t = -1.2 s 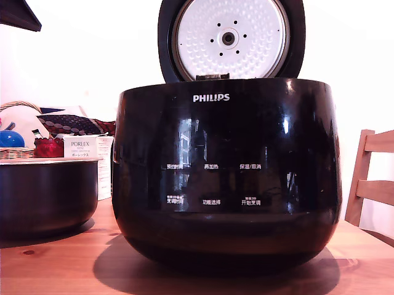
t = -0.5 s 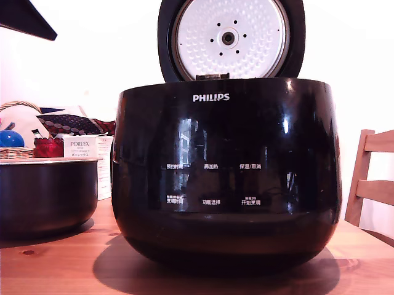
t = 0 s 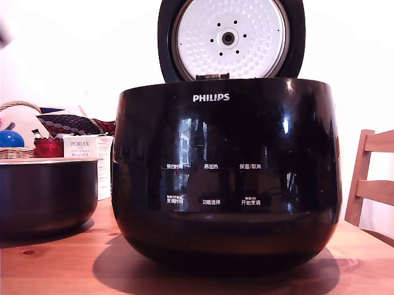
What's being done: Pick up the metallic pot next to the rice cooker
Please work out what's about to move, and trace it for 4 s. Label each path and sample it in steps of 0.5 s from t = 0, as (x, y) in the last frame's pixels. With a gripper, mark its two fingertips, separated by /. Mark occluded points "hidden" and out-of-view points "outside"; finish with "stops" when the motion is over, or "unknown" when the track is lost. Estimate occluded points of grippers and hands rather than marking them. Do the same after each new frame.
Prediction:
dark metallic pot: (44, 198) (44, 198) (44, 198) (43, 197) (42, 196) (38, 189) (34, 167) (37, 129) (41, 103)
gripper: outside outside (3, 131)/(0, 129) (8, 155)/(7, 150) (13, 178)/(14, 172) (6, 172)/(9, 166) (0, 145)/(3, 139) (4, 106)/(8, 100) (9, 81)/(14, 74)

